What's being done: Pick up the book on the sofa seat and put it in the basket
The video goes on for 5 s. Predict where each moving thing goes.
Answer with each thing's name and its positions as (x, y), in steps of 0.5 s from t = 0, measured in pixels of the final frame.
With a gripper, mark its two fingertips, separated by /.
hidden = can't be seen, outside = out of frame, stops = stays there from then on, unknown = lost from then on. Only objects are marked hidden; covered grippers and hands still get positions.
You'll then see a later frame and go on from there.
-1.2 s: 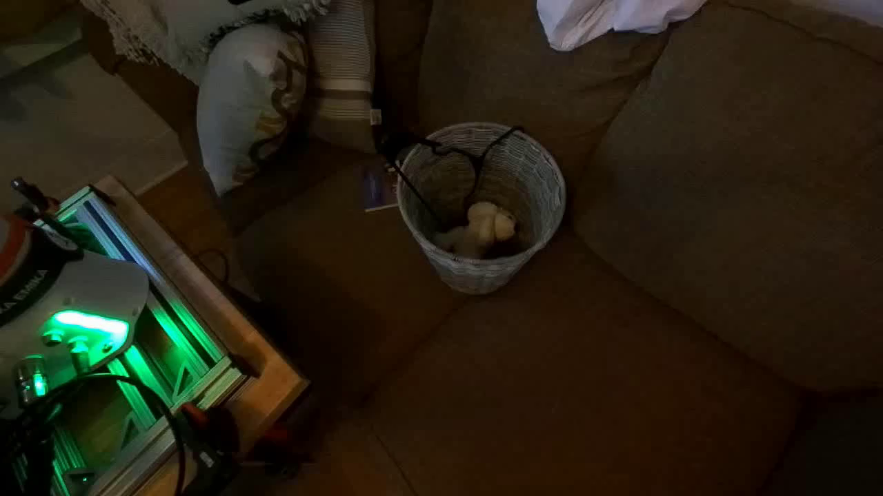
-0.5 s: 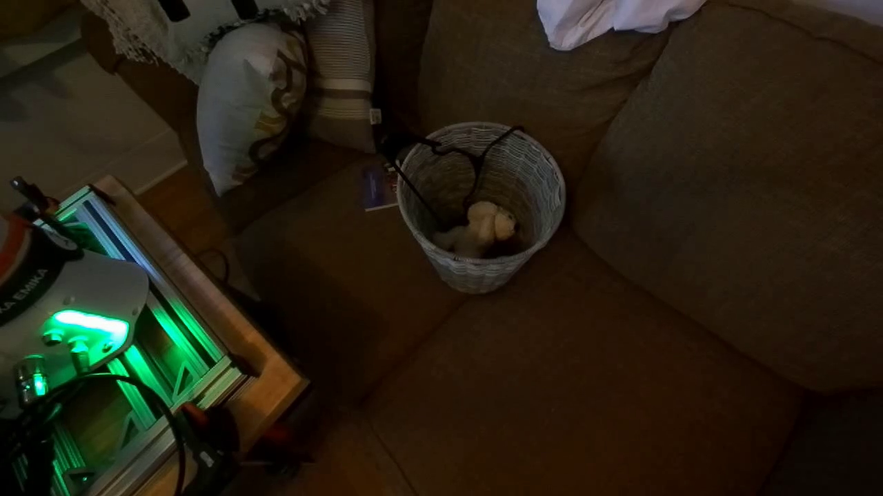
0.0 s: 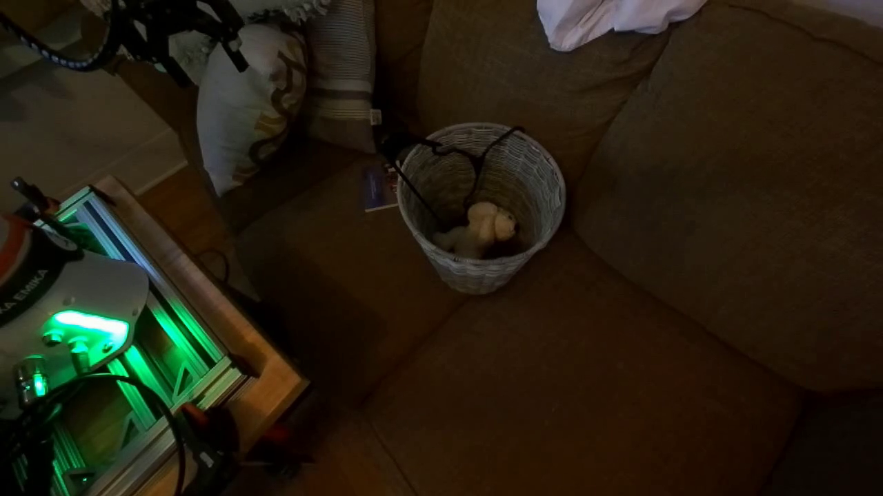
gripper: (243, 70)/(191, 86) (252, 63)/(207, 80) (251, 100)/(224, 123) (269, 152)/(241, 175) (272, 150)/(244, 174) (303, 140)/(276, 167) (339, 161)/(315, 188) (341, 165)/(321, 192) (349, 175)/(331, 200) (357, 174)/(340, 197) (376, 189)/(354, 207)

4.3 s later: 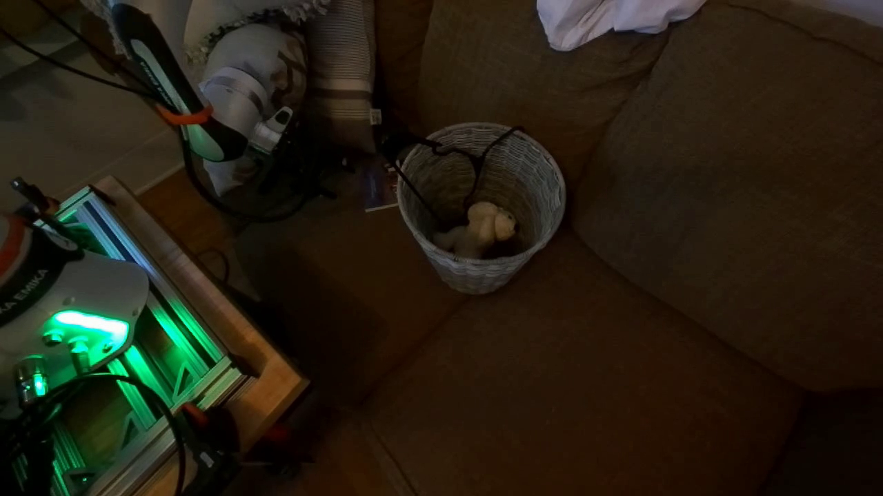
purple book: (402, 182) (402, 182) (402, 182) (405, 173) (409, 165) (411, 155) (395, 116) (379, 54) (372, 42) (405, 41) (431, 62)
gripper: (351, 172)/(333, 196) (371, 184)/(352, 203) (388, 192)/(365, 209) (407, 179)/(389, 198) (401, 172)/(397, 182) (399, 166)/(398, 169) (378, 123)/(377, 125) (346, 72)/(347, 74) (324, 62)/(326, 64) (351, 63)/(353, 63) (378, 62)/(380, 62)

